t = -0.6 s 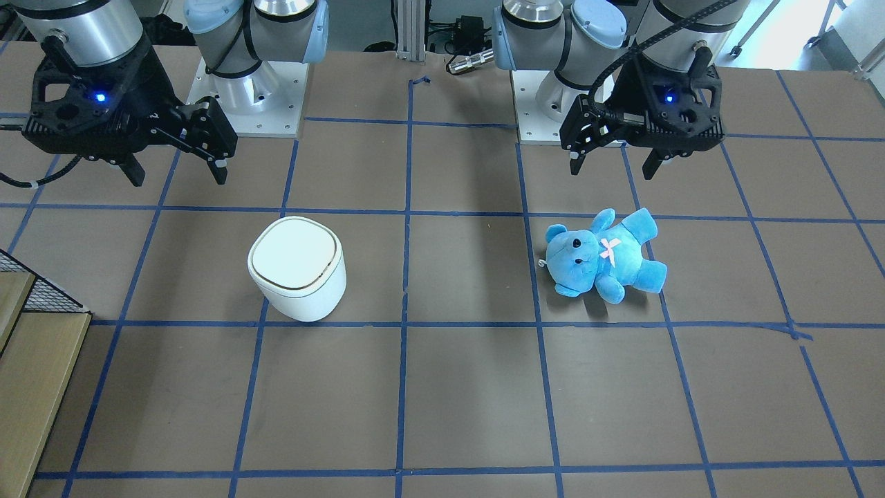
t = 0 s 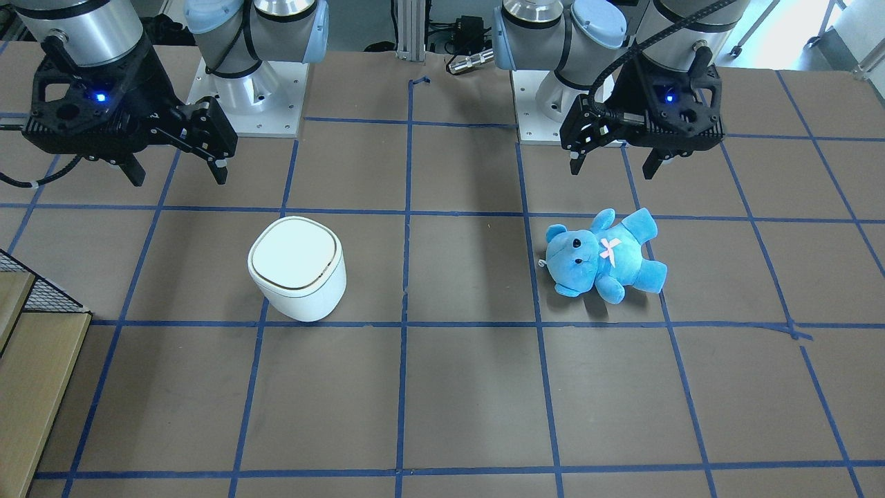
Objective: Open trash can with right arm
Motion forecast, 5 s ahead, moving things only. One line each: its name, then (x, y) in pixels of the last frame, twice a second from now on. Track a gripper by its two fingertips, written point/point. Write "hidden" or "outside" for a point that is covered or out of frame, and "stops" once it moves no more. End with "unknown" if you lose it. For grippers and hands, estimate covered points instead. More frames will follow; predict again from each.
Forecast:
robot's right gripper: (219, 179)/(143, 179) (219, 179)/(143, 179) (220, 176)/(145, 176) (239, 171)/(167, 174) (258, 174)/(191, 178) (277, 216)/(215, 213) (289, 220)/(262, 218) (294, 211)/(294, 211) (292, 222)/(291, 222) (283, 231)/(283, 231) (283, 240)/(283, 240)

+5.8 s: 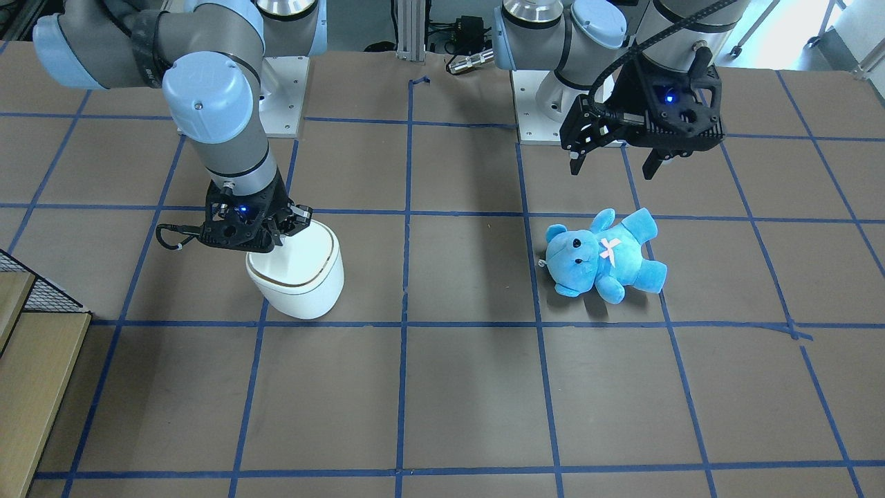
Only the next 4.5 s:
robot's right gripper: (274, 234)/(274, 234) (264, 208)/(264, 208) (250, 179)/(249, 179) (249, 174)/(202, 176) (239, 164)/(166, 168) (233, 180)/(158, 181) (220, 187)/(142, 187) (207, 164)/(127, 161) (208, 158)/(128, 154) (216, 158)/(138, 155)

